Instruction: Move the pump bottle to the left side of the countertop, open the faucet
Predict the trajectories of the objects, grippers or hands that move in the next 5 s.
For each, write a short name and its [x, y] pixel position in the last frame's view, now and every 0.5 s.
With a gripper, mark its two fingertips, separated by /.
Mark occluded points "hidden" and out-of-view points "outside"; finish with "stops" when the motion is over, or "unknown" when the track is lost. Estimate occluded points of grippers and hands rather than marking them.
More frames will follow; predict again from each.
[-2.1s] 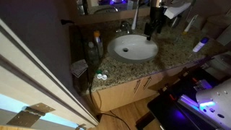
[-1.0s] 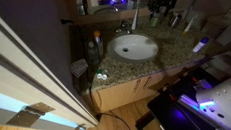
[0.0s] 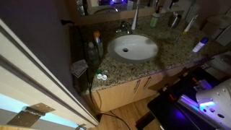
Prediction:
green pump bottle: [155, 19] [155, 19] [155, 19] [155, 19] [155, 19] [155, 19] [155, 19] [155, 17] [153, 11] [150, 6] [144, 5]
black robot gripper: [156, 7]/[170, 8] [156, 7]/[168, 8] [156, 7]/[167, 8] [156, 8]/[164, 10] [157, 11]/[161, 13] [158, 12]/[160, 14] [158, 12]/[160, 13] [158, 10]/[160, 11] outside outside outside

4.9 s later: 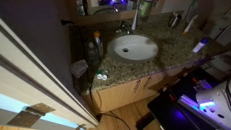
green pump bottle: [145, 5] [139, 6] [125, 5] [121, 12] [117, 18] [114, 22] [112, 24] [110, 25] stops
black robot gripper: outside outside outside outside [114, 13]/[117, 13] [113, 14]/[116, 15] [111, 17]/[114, 17] [109, 18]/[113, 19] [108, 19]/[112, 19] outside outside

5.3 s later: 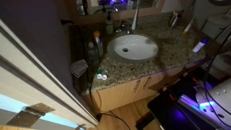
black robot gripper: outside outside outside [125, 15]/[139, 15] [122, 21]/[136, 20] [121, 23]/[134, 22] [122, 25]/[132, 25] [124, 25]/[128, 25] [125, 19]/[128, 19] [125, 15]/[128, 15] outside

